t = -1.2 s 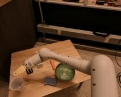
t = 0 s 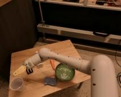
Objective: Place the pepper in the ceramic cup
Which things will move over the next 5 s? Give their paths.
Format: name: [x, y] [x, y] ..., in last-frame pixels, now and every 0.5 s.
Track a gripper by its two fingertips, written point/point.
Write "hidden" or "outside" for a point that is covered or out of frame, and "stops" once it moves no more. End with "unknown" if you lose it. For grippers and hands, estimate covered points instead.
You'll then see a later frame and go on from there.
robot's right gripper: [12, 76]/[18, 68] [12, 76]/[18, 68] [15, 75]/[22, 67] [30, 67]/[38, 61] [43, 58]/[52, 55] [49, 57]/[59, 54] [48, 58]/[57, 54] [47, 58]/[58, 54] [46, 58]/[58, 55] [46, 59]/[56, 57] [45, 61]/[56, 58]

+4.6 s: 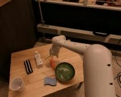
orange pepper: [52, 64] [52, 64] [52, 64] [52, 64] [51, 62] [46, 60] [31, 63] [13, 67] [9, 72] [10, 77] [11, 80]
robot's right gripper: [45, 59]/[56, 57] [45, 61]/[56, 59] [48, 61]/[55, 60] [49, 62]/[50, 61] [50, 58]/[51, 58] [44, 55]/[45, 54] [27, 59]/[27, 58] [8, 66]/[8, 65] [7, 72]/[7, 72] [7, 77]/[7, 76] [8, 86]/[8, 76]

